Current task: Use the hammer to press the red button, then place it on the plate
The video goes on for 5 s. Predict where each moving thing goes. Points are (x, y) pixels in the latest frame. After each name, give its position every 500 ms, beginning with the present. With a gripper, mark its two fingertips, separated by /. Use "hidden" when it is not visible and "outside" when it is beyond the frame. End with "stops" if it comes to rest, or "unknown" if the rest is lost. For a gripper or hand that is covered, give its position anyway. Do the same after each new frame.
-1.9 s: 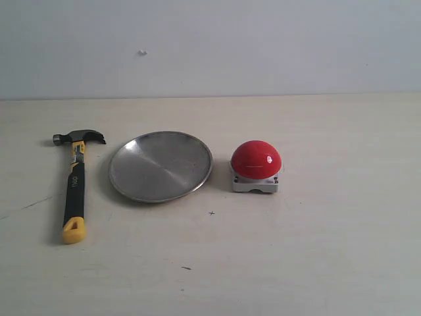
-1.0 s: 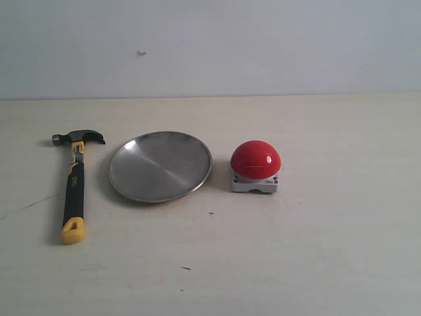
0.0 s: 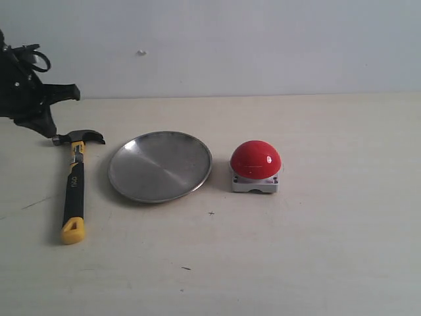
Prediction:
black and yellow claw hammer: (76, 182) (76, 182) (76, 182) (76, 182) (76, 182) (68, 185) (62, 147) (82, 119) (112, 111) (130, 97) (126, 95)
robot's left gripper: (54, 136)/(55, 136) (70, 138)/(71, 138) (71, 147)/(79, 146) (61, 149)/(85, 144) (64, 157)/(87, 152) (69, 164)/(85, 161) (75, 120)/(92, 118) (80, 60)/(98, 53) (112, 63)/(130, 57) (117, 35)/(134, 25) (112, 33)/(129, 23)
robot's right gripper: outside outside outside outside outside outside outside outside outside outside (247, 111)/(254, 109)

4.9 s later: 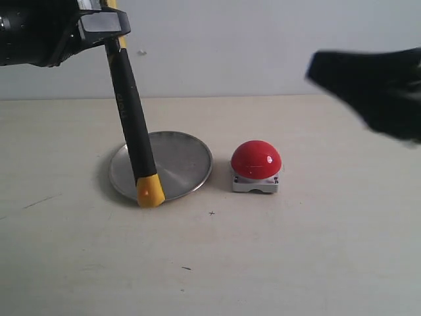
black and yellow claw hammer: (128, 95) (118, 95) (118, 95) (126, 100) (138, 111) (161, 106) (183, 101) (297, 115) (324, 148) (324, 169) (326, 175)
robot's left gripper: (113, 33)/(129, 23) (108, 38)/(126, 32) (109, 38)/(127, 31) (120, 42)/(137, 35) (132, 63)/(148, 58) (134, 60)/(150, 56) (131, 41)/(153, 35) (17, 98)/(18, 98) outside outside outside
robot's right gripper: (302, 68)/(303, 68) (131, 159)/(165, 137) (99, 119)/(138, 101) (103, 118)/(138, 104) (117, 121)/(132, 116) (117, 117)/(132, 113) (161, 90)/(179, 88) (279, 91)/(299, 86) (281, 137)/(300, 131) (297, 158)/(315, 153) (291, 159)/(309, 156)

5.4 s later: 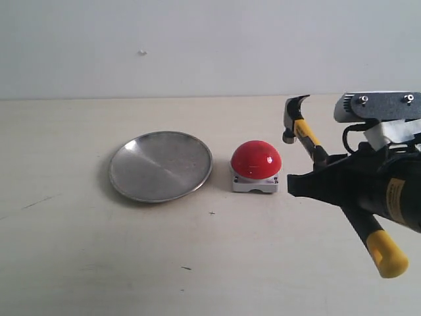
black and yellow claw hammer: (339, 188) (351, 111) (313, 104) (276, 97) (236, 102) (195, 136) (206, 126) (215, 128) (183, 149) (177, 157) (171, 158)
robot's right gripper: (312, 168)/(331, 165) (323, 89)/(344, 88) (280, 183)/(297, 179) (236, 91)/(254, 91) (194, 75)/(216, 68) (168, 117)/(192, 107) (156, 117)/(171, 102) (193, 112)/(210, 114) (170, 136)/(183, 140) (173, 152)/(185, 157) (163, 148)/(175, 153)

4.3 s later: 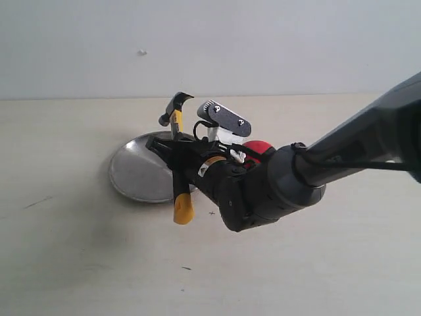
black and yellow claw hammer: (179, 157) (173, 158) (168, 158) (174, 167) (170, 168) stops
robot's right gripper: (171, 145)/(184, 149) (167, 149)/(179, 154) (159, 149)/(172, 152) (167, 157)/(180, 161) (161, 160)/(182, 166) (155, 139)/(177, 147) (150, 127)/(150, 127) (143, 168)/(143, 167) (253, 145)/(254, 144) outside outside

